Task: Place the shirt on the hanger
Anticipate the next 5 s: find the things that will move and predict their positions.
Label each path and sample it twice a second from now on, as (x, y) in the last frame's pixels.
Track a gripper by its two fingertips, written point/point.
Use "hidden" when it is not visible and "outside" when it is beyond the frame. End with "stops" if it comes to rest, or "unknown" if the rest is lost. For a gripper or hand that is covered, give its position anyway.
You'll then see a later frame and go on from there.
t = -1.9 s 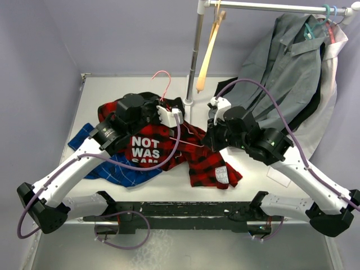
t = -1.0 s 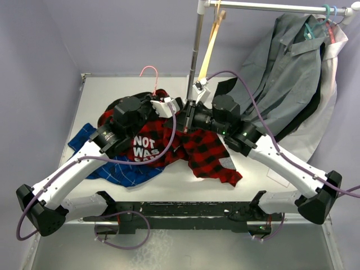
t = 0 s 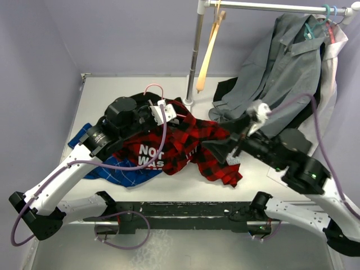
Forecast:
red and black plaid shirt: (176, 146) (176, 151) (176, 151) (176, 152) (177, 152) (177, 153) (177, 155) (180, 152) (192, 144) (206, 131) (233, 108)
pink wire hanger: (159, 121) (161, 131) (163, 132) (164, 132) (165, 132) (173, 135) (182, 140) (193, 137) (219, 126) (246, 102) (271, 61)
robot's left gripper: (161, 110)/(162, 111) (166, 123)/(166, 124) (167, 125)/(167, 125) (169, 125)/(169, 126) (171, 125)/(171, 126) (173, 126)/(173, 127) (173, 113)/(177, 137) (165, 119)/(166, 146) (135, 105)/(146, 132) (115, 103)/(131, 130) (111, 118)/(127, 143)
robot's right gripper: (201, 140)/(216, 123) (199, 142)/(210, 121) (188, 153)/(189, 133) (181, 145)/(182, 135) (181, 142)/(181, 139) (175, 141)/(176, 140) (180, 142)/(180, 142) (200, 142)/(200, 141) (224, 137)/(224, 137) (247, 112)/(247, 112) (272, 73)/(272, 73)

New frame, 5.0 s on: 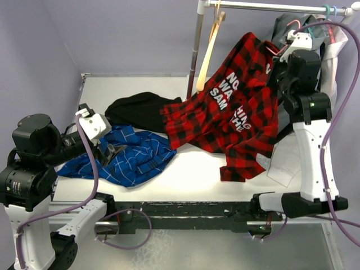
red and black plaid shirt: (235, 107) (242, 98) (240, 96) (241, 99) (243, 101) (246, 101) (246, 101) (247, 101) (252, 100) (260, 97) (265, 94)
pink wire hanger: (272, 59) (276, 40) (273, 32) (277, 35) (276, 39) (277, 42) (277, 43) (277, 43) (289, 40) (302, 37) (305, 32)
robot's left gripper: (111, 118)/(127, 143) (112, 119)/(128, 144) (113, 119)/(128, 143) (116, 118)/(130, 142) (117, 116)/(132, 139) (122, 120)/(135, 142) (125, 134)/(136, 154) stops
robot's right gripper: (272, 72)/(272, 72) (276, 54)/(276, 54) (270, 45)/(271, 45) (274, 48)/(274, 48) (269, 51)/(280, 53) (297, 31)/(331, 36) (237, 79)/(254, 81) (225, 70)/(242, 71) (235, 65)/(254, 68) (254, 67)/(274, 72) (249, 58)/(269, 62)

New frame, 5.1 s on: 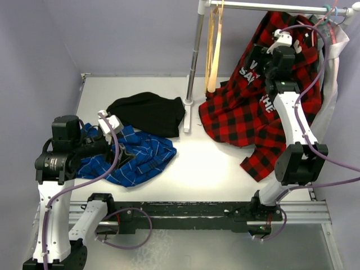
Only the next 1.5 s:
red and black plaid shirt: (265, 94) (257, 95) (254, 98) (255, 101)
pink wire hanger: (305, 31) (294, 30) (288, 34) (288, 38)
robot's right gripper: (247, 59)/(267, 62) (235, 59)/(254, 62) (229, 69)/(247, 70) (234, 59)/(254, 59)

